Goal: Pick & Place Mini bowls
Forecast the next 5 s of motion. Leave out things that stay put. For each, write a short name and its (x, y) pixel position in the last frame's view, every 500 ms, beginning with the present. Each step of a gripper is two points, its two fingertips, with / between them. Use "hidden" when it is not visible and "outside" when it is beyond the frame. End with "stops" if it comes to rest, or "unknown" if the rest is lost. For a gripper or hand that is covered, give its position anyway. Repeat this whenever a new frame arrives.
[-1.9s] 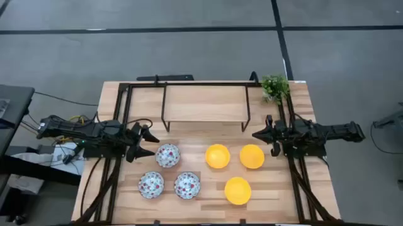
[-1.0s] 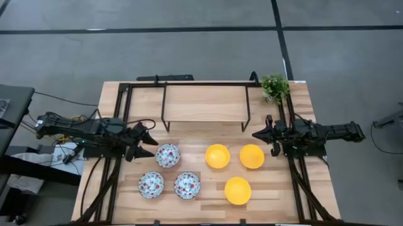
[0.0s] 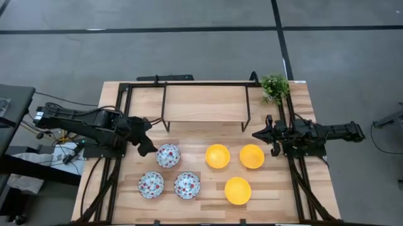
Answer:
floral patterned bowl: (167, 156) (167, 156) (167, 156) (167, 156) (167, 156) (167, 156) (167, 156) (167, 157) (167, 158) (170, 157) (181, 144)
robot's left gripper: (152, 142)/(158, 150) (150, 145)/(158, 152) (157, 150)/(163, 157) (157, 151)/(162, 158) (154, 147)/(162, 154) (155, 148)/(163, 156) (156, 150)/(164, 156) (159, 152)/(162, 154) (161, 153)/(161, 153) (166, 153)/(166, 154) (177, 138)/(177, 138)

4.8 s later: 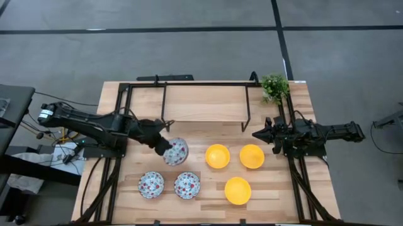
floral patterned bowl: (175, 151) (191, 134) (207, 117) (207, 107) (206, 98) (206, 90) (205, 88) (204, 87) (204, 86) (204, 86) (205, 89)
robot's left gripper: (172, 146)/(172, 146) (186, 128)/(186, 128) (202, 111)/(202, 111) (199, 98)/(199, 99) (198, 88)/(198, 88) (196, 82)/(197, 82) (195, 80)/(195, 81) (194, 80)/(195, 80) (195, 80)/(195, 80) (194, 80)/(195, 80) (195, 80)/(198, 83)
robot's right gripper: (252, 135)/(252, 135) (259, 127)/(259, 127) (261, 119)/(261, 119) (244, 115)/(244, 115) (222, 103)/(224, 98) (215, 93)/(218, 89) (216, 86)/(220, 82) (215, 85)/(219, 81) (213, 84)/(216, 80) (214, 81)/(214, 81) (212, 85)/(212, 85)

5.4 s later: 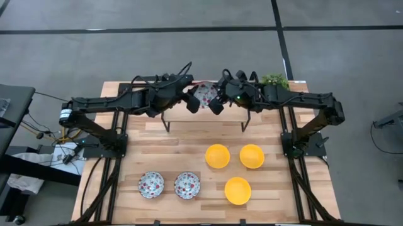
floral patterned bowl: (206, 94) (213, 101) (225, 101) (227, 102) (227, 102) (227, 100) (226, 100) (225, 101) (224, 104) (225, 102) (226, 100)
robot's left gripper: (192, 78)/(197, 83) (179, 73)/(184, 79) (175, 101)/(178, 108) (173, 109)/(176, 116) stops
robot's right gripper: (215, 87)/(215, 87) (221, 93)/(221, 93) (232, 94)/(232, 94) (232, 98)/(232, 98) (233, 94)/(233, 94) (233, 94)/(233, 94) (233, 95)/(233, 95) (232, 95)/(232, 95) (230, 97)/(230, 97) (231, 95)/(231, 95) (230, 95)/(232, 94)

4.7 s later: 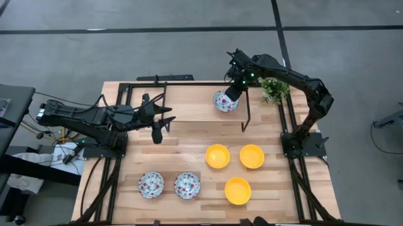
robot's left gripper: (173, 109)/(176, 116) (173, 109)/(176, 116) (175, 121)/(176, 128) (166, 137)/(167, 144) (153, 148)/(155, 152) (144, 164)/(146, 169) (142, 171)/(144, 176) (144, 171)/(145, 176) (145, 171)/(147, 176) (149, 173)/(150, 176) (150, 176)/(150, 176)
robot's right gripper: (231, 95)/(232, 94) (230, 91)/(232, 90) (234, 89)/(235, 87) (243, 108)/(244, 105) (255, 123)/(254, 120) (256, 129)/(255, 126) stops

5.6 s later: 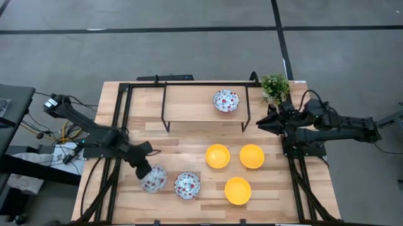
floral patterned bowl: (154, 179) (176, 143) (196, 101) (201, 83) (202, 81) (202, 81) (203, 79) (203, 80) (203, 83) (206, 87) (213, 89)
robot's left gripper: (151, 170)/(151, 170) (171, 133)/(171, 133) (187, 93)/(187, 93) (190, 77)/(190, 77) (191, 74)/(191, 74) (191, 74)/(191, 74) (192, 74)/(192, 74) (192, 75)/(193, 76) (192, 74)/(194, 76) (189, 72)/(195, 78) (169, 68)/(177, 75)
robot's right gripper: (257, 126)/(256, 123) (250, 121)/(248, 118) (229, 112)/(229, 108) (219, 97)/(222, 90) (213, 87)/(218, 81) (210, 81)/(215, 76) (213, 78)/(213, 77) (214, 77)/(214, 77) (214, 78)/(214, 78) (215, 80)/(215, 80) (221, 78)/(221, 78)

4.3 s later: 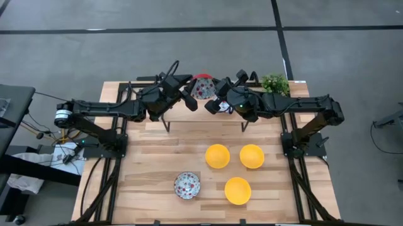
floral patterned bowl: (203, 87) (210, 89) (218, 90) (225, 95) (226, 97) stops
robot's left gripper: (193, 75)/(197, 79) (175, 65)/(183, 71) (168, 80)/(175, 88) (171, 92)/(177, 101) stops
robot's right gripper: (214, 80)/(214, 80) (217, 79)/(217, 79) (227, 81)/(227, 81) (233, 84)/(233, 84) (230, 90)/(230, 90) stops

